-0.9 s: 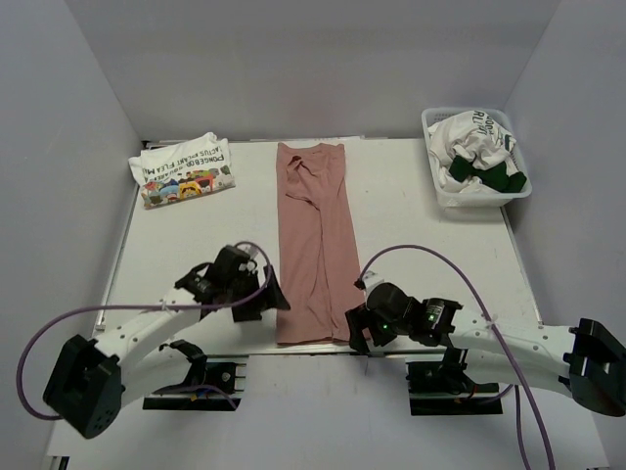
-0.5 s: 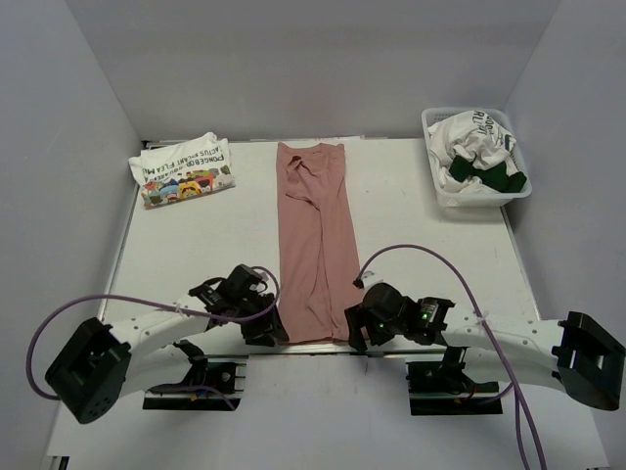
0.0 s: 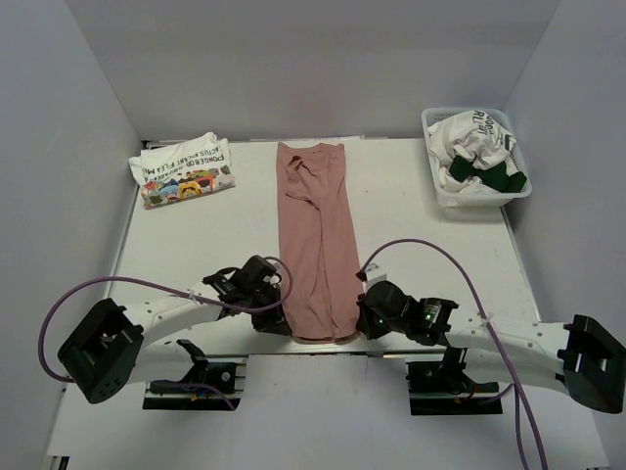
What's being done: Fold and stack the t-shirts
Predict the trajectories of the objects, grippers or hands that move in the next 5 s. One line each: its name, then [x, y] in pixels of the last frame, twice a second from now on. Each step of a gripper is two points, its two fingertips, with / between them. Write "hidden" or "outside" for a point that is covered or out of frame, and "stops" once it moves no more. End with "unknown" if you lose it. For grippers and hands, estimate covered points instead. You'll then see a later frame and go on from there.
pink t-shirt: [317, 246] [315, 218] [316, 209] [316, 205] [315, 204] [315, 203] [315, 203] [314, 202] [314, 207] [315, 219] [315, 226]
robot's left gripper: [291, 333]/[291, 333] [298, 259]/[298, 259] [292, 211]/[292, 211] [283, 197]/[294, 193] [271, 200]/[298, 194] [262, 246]/[289, 238] [264, 246]/[290, 239] [280, 254]/[292, 252] [287, 254]/[287, 254] [294, 264]/[294, 264] [294, 216]/[294, 216]
robot's right gripper: [358, 325]/[358, 325] [350, 260]/[350, 260] [345, 209]/[345, 209] [342, 195]/[344, 195] [326, 205]/[348, 201] [306, 196]/[328, 193] [334, 195]/[358, 196] [342, 242]/[366, 243] [350, 253]/[351, 253] [356, 262]/[356, 262] [356, 220]/[356, 220]

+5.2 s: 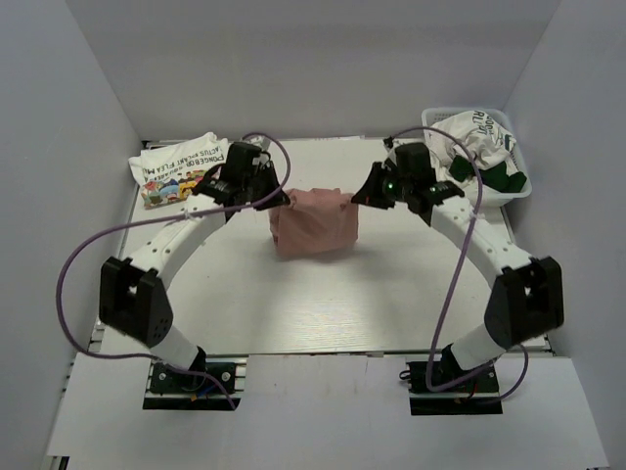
pink t-shirt: [314, 222] [307, 204] [307, 204] [308, 207] [307, 209] [307, 209] [310, 208] [284, 194] [245, 175] [214, 160] [194, 164]
robot's left gripper: [287, 200]/[287, 200] [276, 178]/[277, 177] [268, 171]/[290, 161] [283, 219]/[305, 210] [278, 220]/[301, 211] [265, 198]/[291, 191] [278, 210]/[293, 207] [280, 199]/[281, 199] [230, 162]/[231, 163] [191, 136]/[193, 136] [162, 166]/[164, 165]
robot's right gripper: [353, 200]/[353, 200] [340, 169]/[340, 169] [332, 163]/[353, 170] [318, 218]/[336, 223] [322, 218]/[341, 221] [337, 211]/[359, 211] [346, 223]/[370, 222] [357, 232]/[382, 231] [361, 230]/[387, 230] [354, 233]/[379, 232] [349, 227]/[373, 226]

